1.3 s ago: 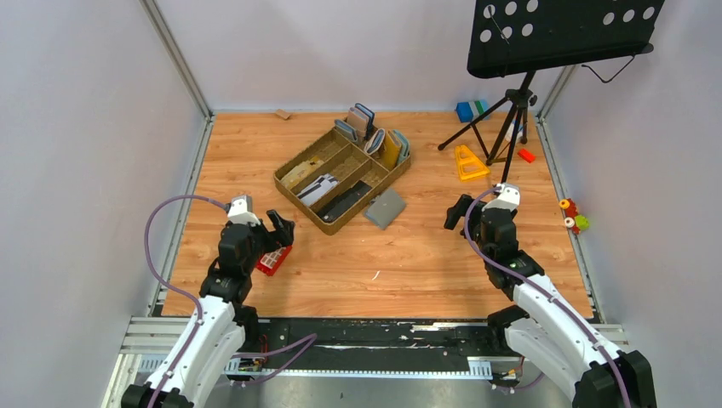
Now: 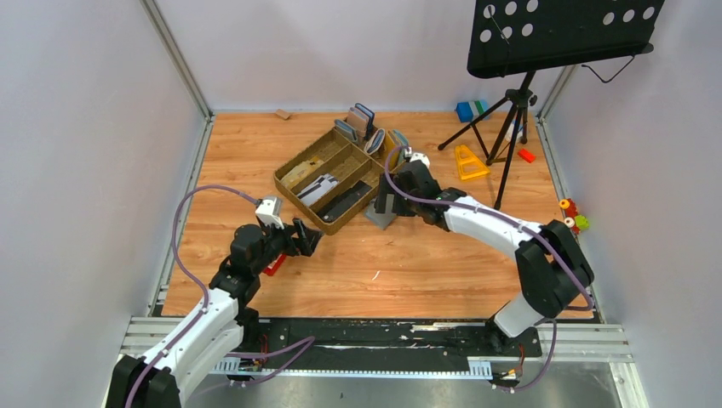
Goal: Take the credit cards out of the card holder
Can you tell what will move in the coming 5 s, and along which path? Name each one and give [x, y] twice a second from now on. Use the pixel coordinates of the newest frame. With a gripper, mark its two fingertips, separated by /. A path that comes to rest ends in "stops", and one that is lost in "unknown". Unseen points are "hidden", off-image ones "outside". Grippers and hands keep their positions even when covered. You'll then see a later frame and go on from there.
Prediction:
robot's left gripper: [298, 228]/[322, 231] [297, 228]/[321, 230] [296, 229]/[321, 231] [298, 230]/[323, 232] [300, 228]/[324, 232] [301, 229]/[325, 232] [301, 229]/[325, 232] [301, 229]/[325, 232] [306, 227]/[328, 233] [319, 227]/[337, 232] [335, 227]/[350, 228]
robot's right gripper: [378, 204]/[407, 206] [372, 206]/[401, 211] [388, 221]/[413, 224] [415, 221]/[431, 224] [418, 226]/[436, 229] [393, 215]/[419, 208] [392, 222]/[411, 212] [404, 209]/[405, 209] [405, 214]/[405, 214] [394, 213]/[395, 213] [387, 213]/[388, 213]

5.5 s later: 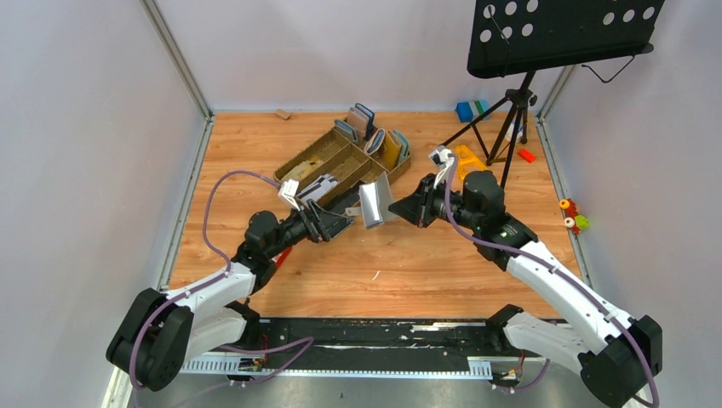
grey card holder: [376, 202] [375, 200] [375, 234] [382, 239] stops
robot's left gripper: [342, 220]/[354, 219] [346, 213]/[352, 210] [327, 228]/[344, 227] [322, 240]/[343, 240] [326, 236]/[348, 240] [343, 234]/[366, 242] [352, 233]/[371, 238] [359, 238]/[362, 239] stops
robot's right gripper: [390, 206]/[390, 206] [389, 204]/[389, 204] [385, 231]/[385, 231] [405, 239]/[409, 238] [403, 244]/[425, 241] [403, 241]/[419, 238] [396, 242]/[419, 237] [380, 235]/[407, 227] [377, 243]/[405, 233] [393, 239]/[421, 229] [404, 229]/[431, 222]

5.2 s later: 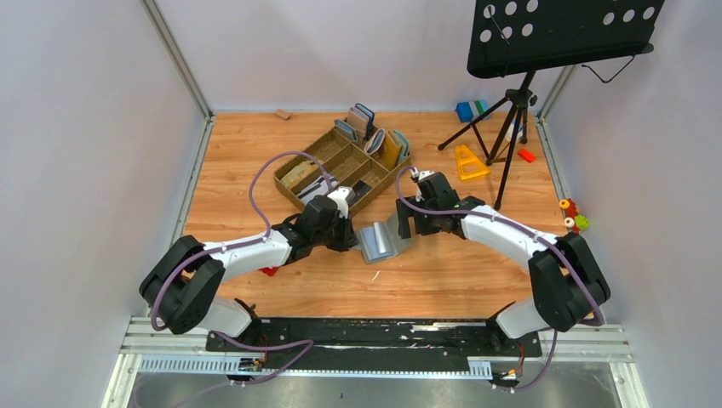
robot's right gripper: [402, 232]/[427, 226] [379, 237]/[406, 226] [380, 240]/[409, 227] [394, 239]/[422, 225] [400, 241]/[426, 228] [399, 242]/[420, 237] [398, 243]/[410, 241] [400, 242]/[405, 241] [400, 238]/[408, 237] [406, 238]/[408, 238] [395, 240]/[415, 236]

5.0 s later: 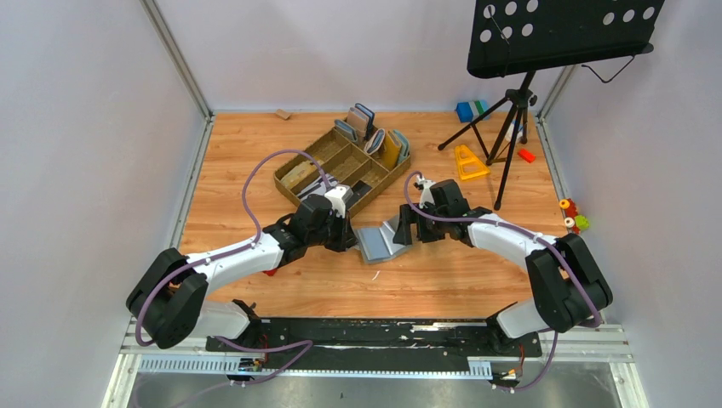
robot's left gripper: [359, 242]/[359, 242] [359, 242]/[360, 243] [359, 242]/[360, 243] [359, 242]/[359, 243] [343, 251]/[361, 252] [345, 255]/[364, 256] [355, 252]/[359, 252] stops
robot's right gripper: [395, 240]/[415, 236] [386, 247]/[412, 238] [396, 244]/[412, 239] [398, 238]/[398, 238] [401, 239]/[401, 239] [401, 243]/[401, 243] [397, 250]/[401, 250] [391, 247]/[401, 246] [385, 245]/[398, 244] [389, 244]/[400, 243] [398, 245]/[407, 244]

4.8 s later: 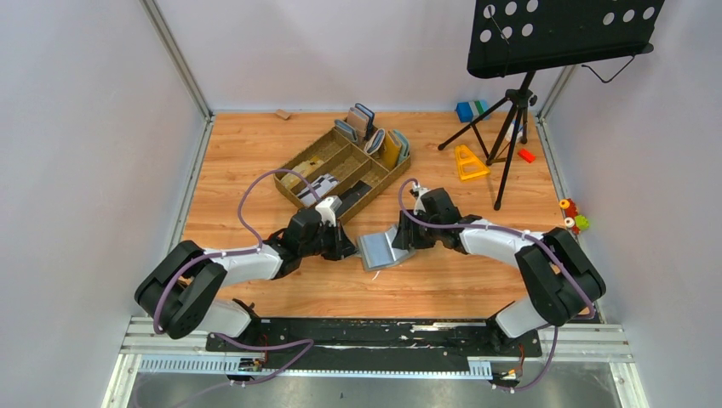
grey card holder: [385, 248] [385, 248] [384, 245] [381, 237] [385, 221] [383, 219] [380, 223] [375, 239] [371, 251] stops
robot's left gripper: [359, 251]/[359, 251] [359, 251]/[359, 251] [357, 250]/[359, 250] [338, 239]/[355, 239] [343, 230]/[356, 230] [355, 226]/[360, 225] [360, 224]/[360, 224] [357, 243]/[357, 243] [353, 249]/[353, 249] stops
robot's right gripper: [394, 244]/[405, 243] [399, 245]/[402, 244] [398, 244]/[398, 244] [395, 233]/[395, 233] [398, 218]/[398, 218] [395, 217]/[395, 217] [392, 219]/[392, 219] [389, 248]/[391, 248] [394, 247]/[406, 247] [362, 245]/[377, 240] [349, 253]/[363, 250]

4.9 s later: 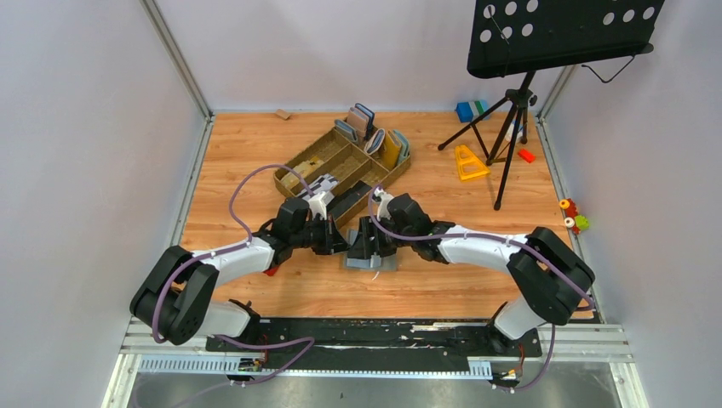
robot's right gripper: [349, 254]/[363, 251] [352, 253]/[370, 250] [354, 255]/[366, 253] [357, 253]/[365, 251] [358, 256]/[374, 253] [357, 257]/[373, 254] [367, 256]/[377, 254] [389, 251]/[405, 246] [380, 241]/[396, 235] [375, 256]/[375, 256] [375, 261]/[375, 261]

